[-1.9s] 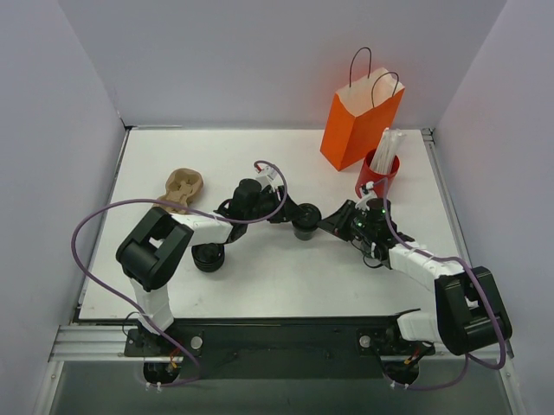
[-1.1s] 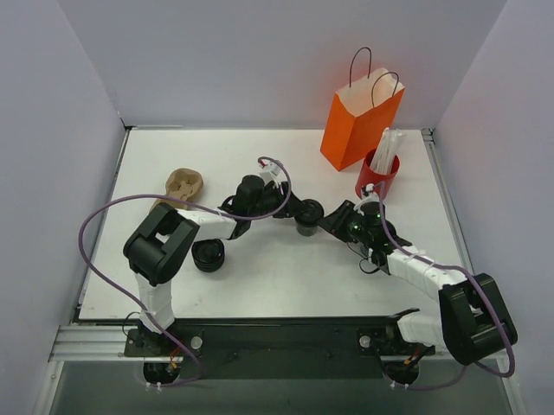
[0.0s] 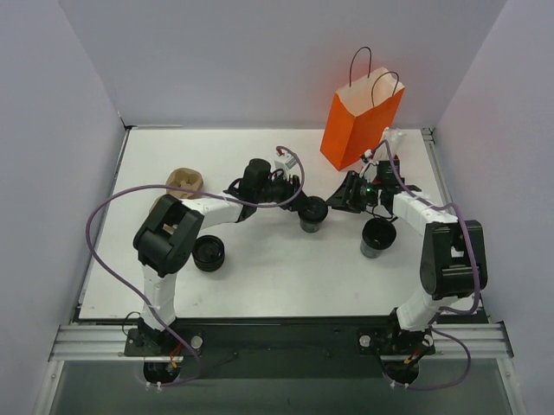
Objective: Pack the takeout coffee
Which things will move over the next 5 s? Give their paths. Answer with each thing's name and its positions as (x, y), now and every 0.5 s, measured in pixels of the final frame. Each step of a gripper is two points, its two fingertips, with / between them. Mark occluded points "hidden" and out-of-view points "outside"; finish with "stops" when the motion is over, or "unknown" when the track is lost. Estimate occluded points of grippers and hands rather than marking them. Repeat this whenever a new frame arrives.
dark coffee cup with black lid: (313, 214) (313, 214) (311, 214) (311, 214) (311, 214) (311, 214) (308, 214) (299, 216) (290, 217) (285, 214) (285, 214)
robot's left gripper: (304, 205)/(311, 209) (303, 206)/(311, 209) (303, 205)/(311, 209) (301, 206)/(309, 209) (303, 204)/(310, 208) (303, 204)/(310, 208) (302, 200)/(311, 206) (284, 202)/(298, 204) (264, 201)/(281, 199) (272, 210)/(288, 208) (273, 209)/(288, 206)
robot's right gripper: (326, 204)/(331, 206) (325, 206)/(328, 207) (325, 209)/(327, 210) (323, 207)/(327, 209) (322, 200)/(334, 205) (313, 203)/(322, 206) (315, 207)/(320, 209) (306, 212)/(311, 214) (296, 213)/(301, 217) (291, 211)/(296, 215) (292, 211)/(297, 215)

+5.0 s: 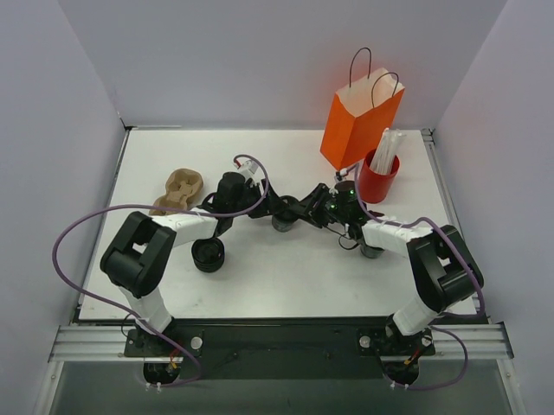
robot's left gripper: (274, 209)/(288, 206) (275, 206)/(288, 204) (278, 205)/(289, 203) (278, 204)/(289, 203) (278, 204)/(289, 203) (279, 204)/(290, 203) (279, 203)/(290, 202) (280, 203)/(290, 202) stops
robot's right gripper: (292, 211)/(297, 215) (291, 209)/(297, 213) (298, 207)/(307, 213) (306, 196)/(310, 199) (305, 205)/(309, 206) stops

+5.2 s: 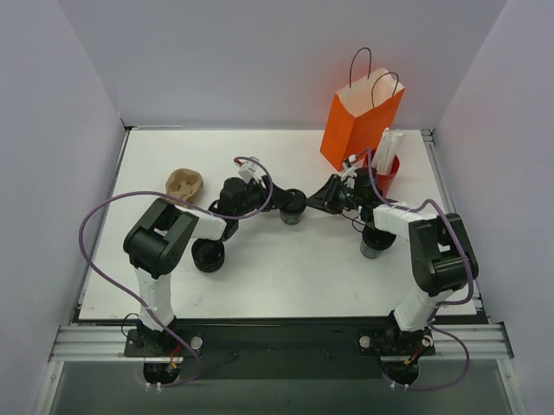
dark coffee cup with black lid: (293, 207) (294, 207) (294, 208) (294, 209) (293, 209) (302, 210) (315, 211) (327, 212) (338, 214) (348, 216) (351, 216)
robot's left gripper: (283, 199)/(292, 198) (283, 200)/(295, 198) (278, 204)/(297, 202) (257, 187)/(280, 184) (196, 190)/(222, 188) (193, 208)/(220, 207) stops
robot's right gripper: (306, 203)/(307, 204) (309, 204)/(314, 206) (313, 203)/(325, 207) (303, 197)/(327, 196) (286, 205)/(312, 197) (283, 206)/(309, 197) (286, 205)/(309, 197) (323, 210)/(347, 207) (336, 212)/(365, 213) (338, 195)/(368, 196) (340, 119)/(366, 114)

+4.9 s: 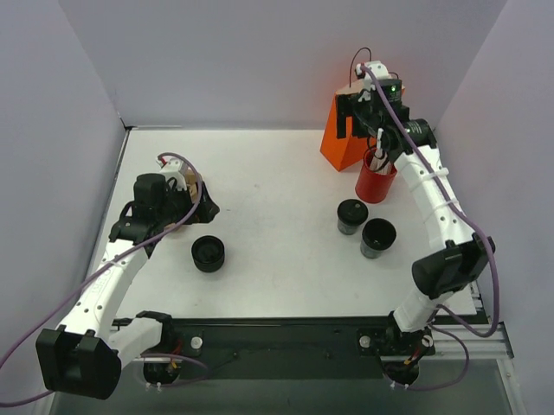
orange paper bag: (360, 119) (358, 120) (356, 120) (325, 151) (295, 186) stops
robot's left gripper: (192, 209)/(219, 208) (195, 209)/(221, 210) (196, 210)/(222, 211) (177, 209)/(205, 205) (159, 212)/(189, 204) (155, 215)/(185, 205) (154, 216)/(181, 203) (155, 187)/(177, 175) (161, 190)/(183, 192) (167, 191)/(185, 194) (168, 193)/(183, 196)
robot's right gripper: (339, 124)/(366, 120) (337, 116)/(354, 111) (341, 111)/(341, 111) (298, 148)/(298, 148) (267, 181)/(267, 181) (248, 179)/(255, 177) (252, 185)/(263, 179) (266, 184)/(277, 178) (307, 199)/(318, 194) (312, 195)/(323, 191) (317, 194)/(328, 191)

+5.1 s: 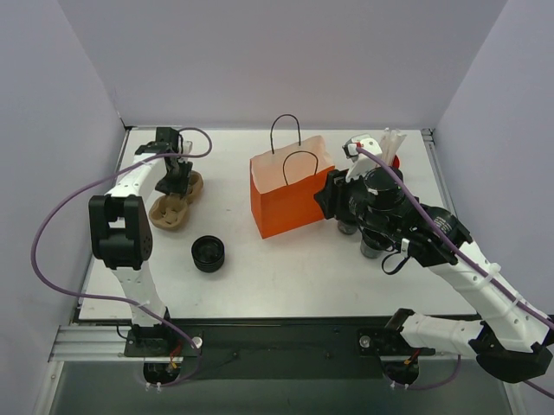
orange paper bag: (291, 186) (291, 186) (291, 186) (291, 186) (291, 186) (291, 186) (288, 188) (284, 189) (282, 190) stops
brown pulp cup carrier: (177, 199) (177, 199) (176, 190) (174, 171) (200, 159) (219, 145) (239, 139) (273, 142) (279, 144) (278, 142) (274, 142)
robot's left gripper: (168, 194)/(183, 197) (171, 195)/(183, 197) (170, 193)/(182, 195) (167, 174)/(179, 175) (214, 158)/(225, 160) (220, 141)/(233, 142) (231, 136)/(244, 138) (268, 137)/(281, 143) (275, 140)/(287, 146) (272, 138)/(284, 143) (265, 135)/(278, 141)
robot's right gripper: (317, 195)/(328, 191) (318, 195)/(329, 191) (318, 195)/(329, 191) (320, 191)/(330, 190) (334, 154)/(345, 159) (338, 152)/(349, 159) (324, 166)/(330, 169) (320, 169)/(323, 170) (312, 164)/(323, 167) (318, 161)/(327, 158) (305, 165)/(313, 155)

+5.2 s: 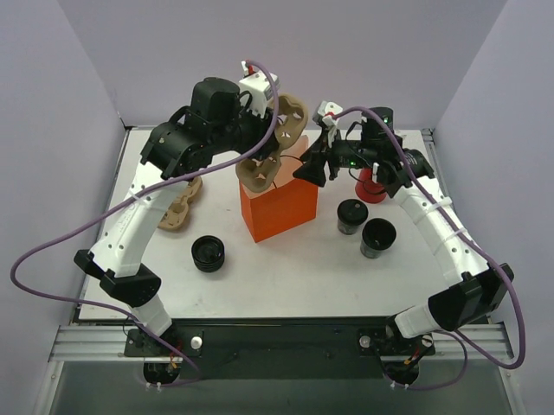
orange paper bag: (279, 189) (282, 192) (283, 193) (285, 195) (287, 197) (288, 196) (288, 196) (285, 200) stops
brown pulp cup carrier: (272, 142) (267, 138) (273, 139) (277, 142) (278, 146) (281, 146) (287, 147) (287, 159) (292, 160) (296, 158) (296, 157)
robot's left gripper: (265, 138)/(277, 144) (260, 134)/(272, 140) (265, 132)/(277, 138) (273, 138)/(284, 145) (267, 140)/(278, 146) (276, 145)/(286, 151) (281, 143)/(291, 150) (283, 158)/(293, 164) (289, 153)/(298, 160) stops
robot's right gripper: (294, 172)/(299, 159) (296, 162)/(296, 162) (301, 165)/(301, 165) (303, 168)/(303, 168) (307, 173)/(307, 173) (307, 170)/(307, 170) (307, 169)/(307, 169) (307, 171)/(307, 171) (308, 170)/(308, 170) (309, 170)/(309, 169) (305, 173)/(308, 165)

